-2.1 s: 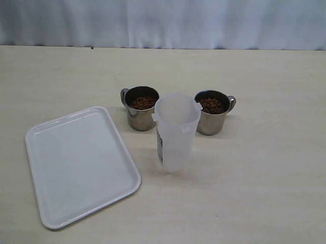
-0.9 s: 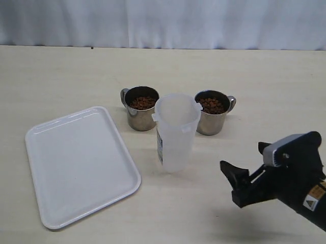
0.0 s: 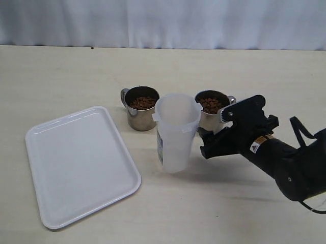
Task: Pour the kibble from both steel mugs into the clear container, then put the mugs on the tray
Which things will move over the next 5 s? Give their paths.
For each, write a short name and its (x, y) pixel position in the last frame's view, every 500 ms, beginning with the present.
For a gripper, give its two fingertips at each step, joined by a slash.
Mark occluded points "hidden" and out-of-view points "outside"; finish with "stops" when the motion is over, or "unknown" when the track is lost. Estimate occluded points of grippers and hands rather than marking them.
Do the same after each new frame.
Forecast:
steel mug with handle: (212, 112) (212, 112) (212, 112) (216, 110) (242, 93) (250, 83) (264, 79) (238, 88) (224, 74) (210, 71) (204, 72)
robot's right gripper: (203, 128)/(230, 116) (202, 118)/(227, 107) (194, 119)/(215, 107) (196, 115)/(214, 105) (224, 96)/(248, 88) (233, 90)/(259, 81) (236, 77)/(255, 74) (219, 100)/(246, 83) (209, 87)/(234, 60) (199, 86)/(216, 52) (194, 89)/(202, 53)

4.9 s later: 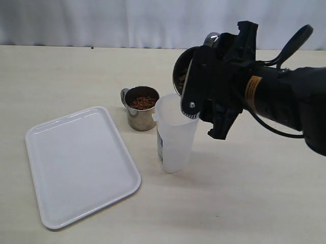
steel mug with handle: (204, 73) (203, 69) (200, 65) (199, 64) (198, 64) (197, 64) (196, 64) (195, 64) (192, 63) (191, 62) (190, 60)
robot's right gripper: (194, 91)/(203, 55) (197, 87)/(202, 50) (198, 86)/(200, 50) (194, 81)/(191, 45) (197, 79)/(188, 46) (199, 79)/(186, 48) (200, 79)/(185, 48) (195, 82)/(179, 52) (194, 75)/(177, 46) (194, 74)/(175, 46) (194, 70)/(173, 43)

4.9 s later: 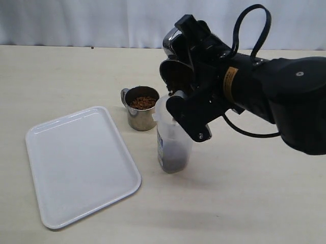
steel mug with handle: (190, 60) (192, 58) (194, 56) (195, 54) (187, 60) (183, 67) (189, 70) (189, 72) (221, 68) (231, 101) (216, 125)
robot's right gripper: (194, 70)/(174, 43) (195, 67)/(173, 40) (200, 63)/(177, 37) (199, 61)/(175, 34) (196, 69)/(168, 48) (193, 70)/(162, 51) (197, 69)/(164, 52) (197, 73)/(161, 60) (212, 59)/(222, 20) (201, 134)/(212, 113) (200, 129)/(214, 109)

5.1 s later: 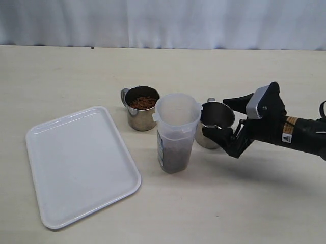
steel mug with handle: (141, 108) (141, 108) (141, 108) (141, 108) (141, 108) (141, 108) (141, 108) (141, 108) (141, 107) (141, 106) (129, 94)
robot's left gripper: outside outside outside outside outside outside (71, 132)/(74, 134) (120, 116)/(138, 133) (127, 109)/(144, 125) (140, 102)/(156, 118) (125, 90)/(140, 103)
robot's right gripper: (201, 127)/(216, 106) (289, 105)/(295, 103) outside outside stops

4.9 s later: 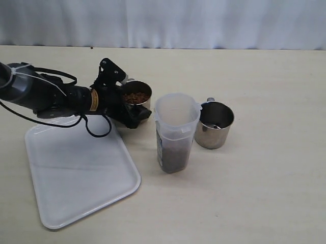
steel mug with handle: (135, 102) (104, 62) (72, 29) (85, 48) (111, 60) (143, 66) (150, 68) (153, 66) (156, 64) stops
robot's left gripper: (135, 97)/(149, 111) (99, 57)/(119, 73) (71, 20)/(98, 39) (72, 53)/(98, 76) (104, 50)/(129, 80) (130, 53)/(146, 84) (148, 45)/(154, 80) (159, 40)/(156, 75) (162, 39)/(154, 73) (167, 38)/(153, 69) (168, 48)/(151, 76)

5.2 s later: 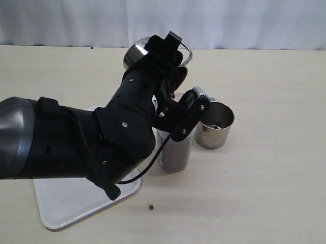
steel mug with handle: (156, 64) (159, 66) (163, 63) (166, 60) (165, 59) (170, 59) (175, 59) (171, 52) (166, 45) (149, 46) (81, 80)
robot's left gripper: (167, 46)/(150, 74) (173, 49)/(154, 76) (183, 42)/(161, 69) (181, 40)/(156, 65) (183, 41)/(155, 63) (185, 43)/(153, 61) (199, 43)/(164, 57) (210, 50)/(173, 64) (210, 54)/(174, 68) (139, 10)/(129, 51) (67, 69)/(89, 95)

